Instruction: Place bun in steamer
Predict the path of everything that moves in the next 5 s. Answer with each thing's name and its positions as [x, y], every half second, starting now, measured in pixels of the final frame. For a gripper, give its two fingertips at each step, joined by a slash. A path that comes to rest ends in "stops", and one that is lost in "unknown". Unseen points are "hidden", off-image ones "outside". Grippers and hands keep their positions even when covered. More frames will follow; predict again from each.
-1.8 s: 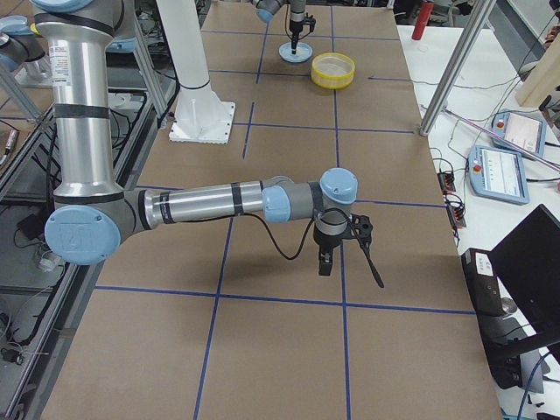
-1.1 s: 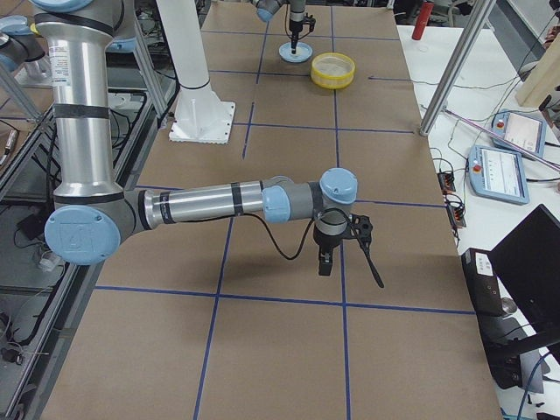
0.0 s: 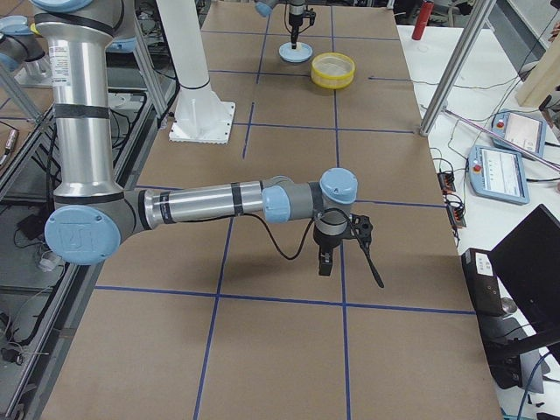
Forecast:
white bun: [295, 47] [308, 41] [320, 37] [329, 53] [330, 61] [329, 66] stops
left gripper: [294, 49]/[295, 45] [307, 43]/[308, 39] [319, 38]/[320, 35] [328, 54]/[329, 50] [329, 62]/[331, 58] [328, 68]/[330, 63] [330, 62]/[332, 58] [335, 45]/[336, 41] [336, 30]/[337, 26] outside outside

